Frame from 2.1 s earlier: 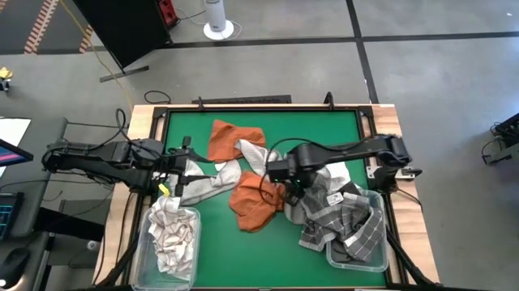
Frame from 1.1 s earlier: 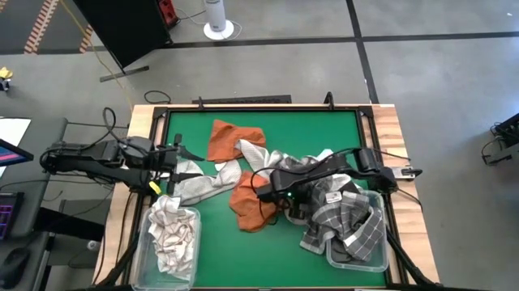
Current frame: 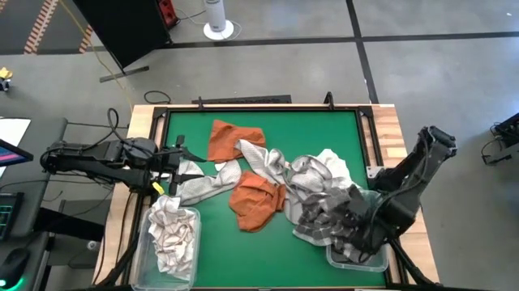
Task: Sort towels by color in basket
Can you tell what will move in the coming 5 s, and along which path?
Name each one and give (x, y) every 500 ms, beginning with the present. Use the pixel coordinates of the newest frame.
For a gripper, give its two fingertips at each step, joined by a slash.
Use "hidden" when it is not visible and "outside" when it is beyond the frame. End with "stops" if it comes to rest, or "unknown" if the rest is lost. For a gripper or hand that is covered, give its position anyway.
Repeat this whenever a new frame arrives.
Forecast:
dark gray plaid towel: (337, 223) (337, 225) (337, 224) (337, 224) (337, 224) (337, 224) (338, 224) (340, 224) (346, 224) (353, 225) (357, 226)
robot's right gripper: (363, 228)/(363, 228) (351, 237)/(352, 236) (361, 230)/(370, 222) (328, 196)/(336, 189) (297, 190)/(300, 182) (303, 202)/(305, 192) (317, 201)/(318, 197) (321, 199)/(322, 199) (360, 212)/(360, 212) (359, 235)/(360, 234) (350, 239)/(350, 239)

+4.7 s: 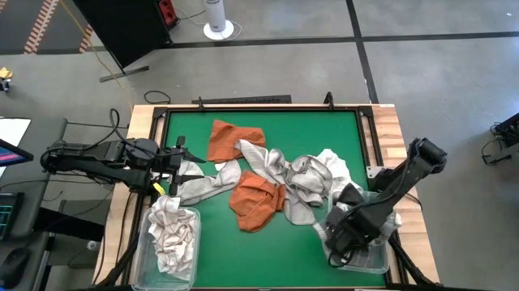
robot's right gripper: (351, 237)/(351, 236) (352, 239)/(352, 239) (349, 233)/(349, 233) (355, 224)/(356, 223) (352, 230)/(354, 224) (346, 236)/(351, 224) (353, 226)/(360, 215) (346, 199)/(354, 189) (303, 174)/(310, 164) (294, 181)/(298, 170) (300, 186)/(300, 184)

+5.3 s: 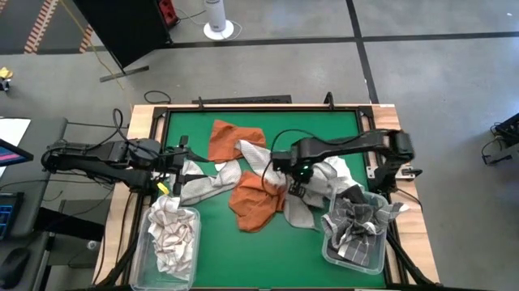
light gray towel: (313, 179) (298, 162) (262, 154) (246, 165) (241, 168) (233, 170) (217, 174) (196, 192) (175, 224) (175, 236) (172, 239)
robot's left gripper: (210, 163)/(208, 176) (210, 163)/(208, 176) (227, 156)/(227, 171) (244, 157)/(243, 177) (252, 159)/(249, 182) (251, 166)/(249, 178) (245, 172)/(245, 174) (202, 193)/(200, 195) (173, 222)/(172, 224) (171, 244)/(170, 246) (172, 250)/(171, 252)
robot's right gripper: (302, 180)/(302, 179) (299, 162)/(299, 161) (269, 155)/(269, 155) (248, 164)/(248, 163) (238, 167)/(238, 166) (236, 168)/(236, 165) (248, 178)/(250, 161) (284, 163)/(290, 148) (284, 156)/(292, 144) (295, 144)/(304, 133) (297, 142)/(307, 131)

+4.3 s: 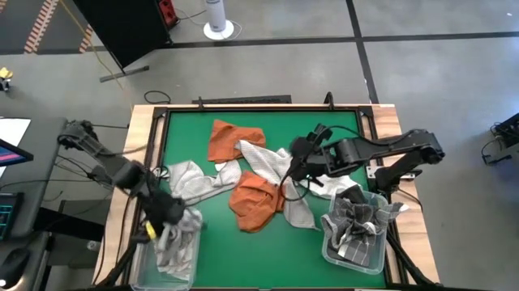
light gray towel: (176, 235) (173, 238) (171, 240) (168, 243) stops
clear plastic bin: (166, 250) (166, 250) (166, 250) (165, 250) (161, 248) (161, 245) stops
robot's left gripper: (169, 240)/(168, 241) (170, 250)/(169, 253) (173, 250)/(172, 252) (177, 245)/(175, 249) (158, 243)/(153, 258) (164, 225)/(160, 240) (159, 208)/(156, 221) (170, 228)/(164, 241) (165, 225)/(160, 239) (181, 208)/(179, 224) (202, 180)/(204, 194)
robot's right gripper: (290, 150)/(298, 138) (299, 140)/(309, 129) (294, 152)/(303, 140) (294, 157)/(303, 145) (294, 159)/(303, 146) (294, 158)/(303, 146) (293, 159)/(302, 147) (293, 159)/(302, 147) (293, 160)/(302, 148) (292, 162)/(300, 149) (282, 179)/(288, 167)

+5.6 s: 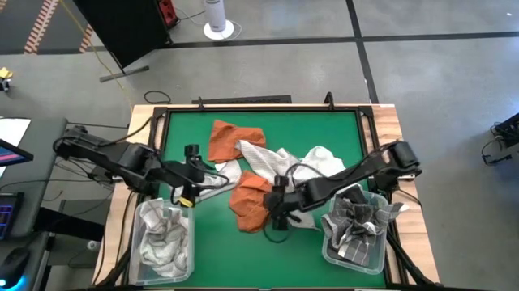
orange towel: (256, 201) (254, 203) (276, 206) (322, 208) (350, 220) (351, 229) stops
robot's left gripper: (215, 170)/(214, 185) (206, 166)/(205, 182) (201, 164)/(200, 180) (198, 164)/(198, 180) (196, 164)/(195, 179) (195, 164)/(195, 179) (191, 164)/(191, 179) stops
robot's right gripper: (266, 210)/(267, 198) (259, 222)/(260, 211) (273, 207)/(273, 206) (341, 201)/(341, 200) (374, 228)/(374, 227) (348, 242)/(349, 241) (338, 246)/(339, 245) (342, 240)/(345, 236) (336, 241)/(342, 233) (348, 230)/(355, 224) (346, 211)/(353, 203)

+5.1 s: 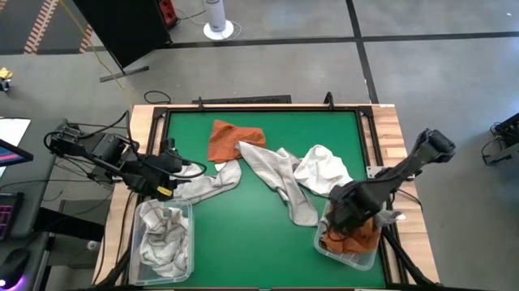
gray striped towel: (281, 181) (281, 181) (281, 181) (281, 181) (281, 181) (281, 181) (281, 181) (281, 181) (279, 181) (271, 186) (251, 205)
robot's left gripper: (191, 165)/(191, 180) (191, 167)/(190, 182) (190, 167)/(190, 182) (191, 167)/(190, 182) (191, 168)/(190, 182) (197, 169)/(196, 183) (209, 173)/(208, 188) (209, 177)/(207, 192) (201, 173)/(199, 187) (204, 174)/(202, 189) (227, 185)/(223, 202)
robot's right gripper: (346, 216)/(352, 207) (331, 223)/(337, 214) (345, 215)/(352, 207) (336, 229)/(342, 221) (349, 215)/(356, 208) (319, 168)/(326, 162) (279, 168)/(285, 161) (276, 192)/(280, 185) (275, 195)/(277, 192) (259, 191)/(259, 190) (245, 193)/(245, 192)

